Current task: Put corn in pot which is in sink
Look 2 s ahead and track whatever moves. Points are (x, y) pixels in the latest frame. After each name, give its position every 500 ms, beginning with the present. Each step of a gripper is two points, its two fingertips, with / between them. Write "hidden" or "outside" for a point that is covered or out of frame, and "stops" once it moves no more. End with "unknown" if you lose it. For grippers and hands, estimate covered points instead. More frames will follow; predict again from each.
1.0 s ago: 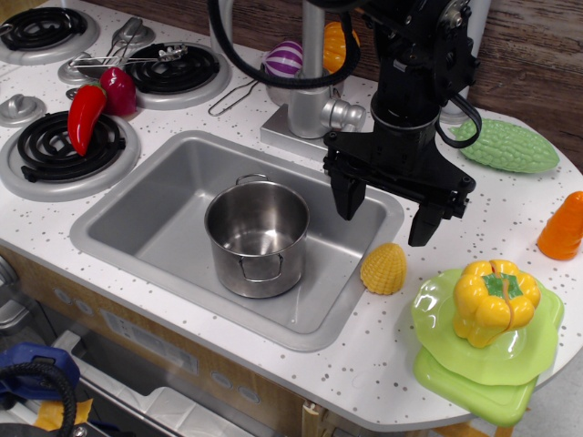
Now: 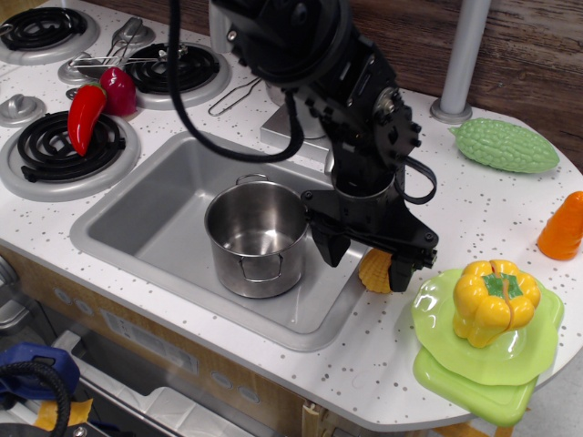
yellow toy corn: (382, 269) (365, 250) (348, 228) (286, 191) (250, 242)
black robot gripper: (332, 265)/(398, 290) (326, 253)/(377, 276) (315, 230)/(358, 254) (250, 185)/(290, 208) (202, 186)/(248, 215)

